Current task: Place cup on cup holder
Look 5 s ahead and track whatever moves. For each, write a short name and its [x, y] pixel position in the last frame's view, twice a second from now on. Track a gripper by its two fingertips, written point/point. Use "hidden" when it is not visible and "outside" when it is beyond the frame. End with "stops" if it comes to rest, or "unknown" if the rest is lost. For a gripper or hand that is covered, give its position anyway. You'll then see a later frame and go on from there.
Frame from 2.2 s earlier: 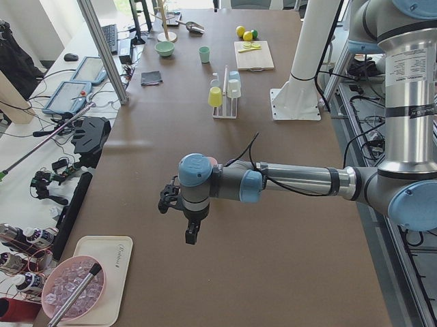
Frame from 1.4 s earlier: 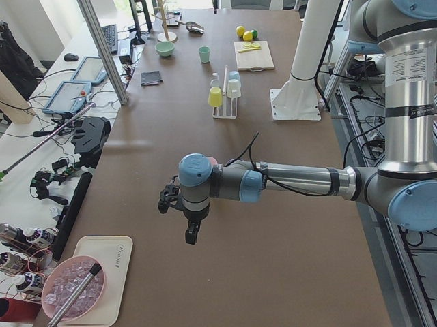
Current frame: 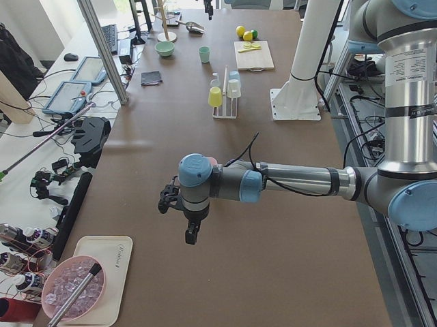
robot's left gripper: [193, 241]/[200, 217] [192, 239]/[199, 215] [183, 229]/[190, 206] [172, 212]/[181, 191] [158, 194]/[169, 175] [152, 177]/[164, 160] [159, 166]/[170, 150] [168, 155]/[177, 139] [171, 164]/[178, 147] [181, 170]/[188, 154] [192, 171]/[198, 155]
robot's right gripper: [210, 21]/[206, 14] [202, 26]/[197, 19] [198, 34]/[193, 26] [197, 42]/[190, 33] [193, 46]/[184, 38] [192, 53]/[183, 46] [201, 55]/[190, 50] [204, 57]/[193, 53] [207, 57]/[196, 55] stops

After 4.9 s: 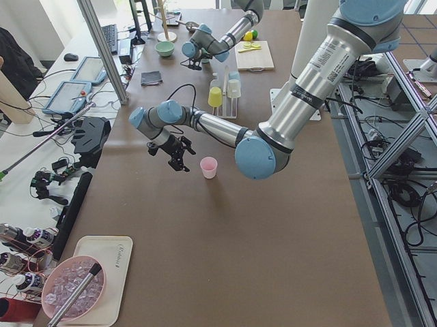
pink cup: [209, 168] [209, 168] [209, 168] [209, 168] [209, 168] [209, 168] [209, 168] [209, 168] [210, 167] [211, 165] [208, 158]
robot's left gripper: [190, 171]/[195, 155] [197, 170]/[203, 155] [201, 174]/[207, 159] [202, 177]/[209, 162] [202, 179]/[209, 164] [202, 179]/[209, 165] [203, 179]/[210, 164] [207, 178]/[213, 164] [209, 179]/[215, 165] [212, 177]/[216, 167] [212, 169]/[218, 159]
robot's right gripper: [210, 58]/[198, 56] [212, 58]/[200, 56] [213, 57]/[201, 56] [215, 55]/[203, 54] [215, 55]/[203, 53] [215, 55]/[203, 53] [215, 55]/[203, 53] [215, 55]/[203, 53] [213, 55]/[205, 54] [211, 53]/[202, 52] [206, 47]/[197, 46]

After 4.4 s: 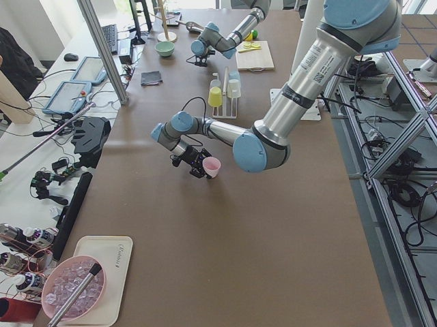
pink cup: [212, 167] [209, 160] [205, 153] [195, 149] [183, 147] [172, 143] [176, 126] [178, 117] hidden hidden [226, 69]
green cup: hidden hidden [197, 37] [196, 38] [195, 38] [195, 38] [195, 40] [196, 42] [195, 45] [199, 51] [205, 61]
robot's left gripper: [211, 178]/[216, 168] [213, 171]/[219, 161] [205, 165]/[212, 155] [185, 168]/[195, 159] [172, 162]/[183, 155] [161, 150]/[173, 144] [158, 129]/[169, 123] [170, 111]/[180, 103] [185, 99]/[196, 92] [198, 82]/[209, 75] [216, 70]/[226, 63]
robot's right gripper: [212, 54]/[203, 52] [207, 49]/[199, 48] [203, 41]/[194, 41] [203, 39]/[193, 37] [200, 41]/[191, 38] [200, 46]/[192, 43] [200, 48]/[191, 46] [199, 47]/[190, 45] [195, 46]/[186, 43] [200, 58]/[191, 55] [207, 68]/[198, 65]

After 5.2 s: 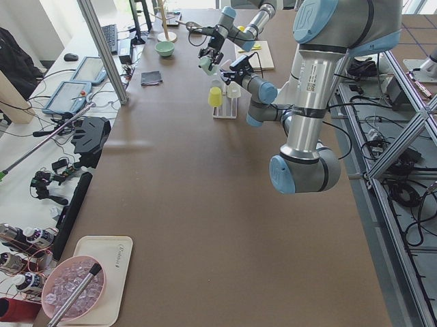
pink cup: [226, 69] [229, 71] [232, 74] [232, 76] [233, 78] [233, 80] [234, 87] [234, 93] [235, 97] hidden hidden
green cup: [208, 65] [209, 67] [211, 68] [212, 69] [214, 70] [215, 70] [215, 73] [215, 76] stops
robot's left gripper: [220, 70]/[230, 63] [226, 74]/[235, 66] [225, 75]/[234, 69] [225, 77]/[234, 71] [225, 80]/[234, 74] [225, 81]/[234, 76] [225, 83]/[234, 77] [225, 85]/[237, 78] [226, 79]/[239, 72] [215, 80]/[229, 74] [186, 107]/[201, 102]
robot's right gripper: [208, 70]/[199, 68] [211, 73]/[202, 70] [212, 74]/[203, 71] [214, 75]/[205, 73] [216, 75]/[207, 73] [216, 75]/[207, 73] [218, 74]/[206, 71] [218, 75]/[206, 72] [217, 76]/[205, 72] [215, 68]/[203, 64] [207, 55]/[199, 49]

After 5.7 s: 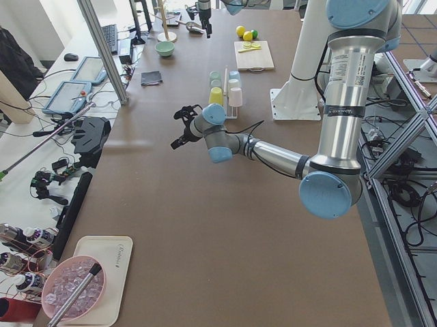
robot's left gripper: [174, 147]/[188, 139] [178, 173]/[190, 160] [191, 204]/[194, 184] [195, 254]/[196, 228] [204, 272]/[203, 242] [216, 271]/[213, 242] [207, 259]/[203, 233] [200, 254]/[198, 228] [196, 251]/[196, 225] stops
robot's right gripper: [209, 39]/[204, 31] [212, 23]/[211, 14] [222, 16]/[221, 8] [226, 13]/[225, 6] [224, 6]/[224, 1] [224, 5]/outside stops

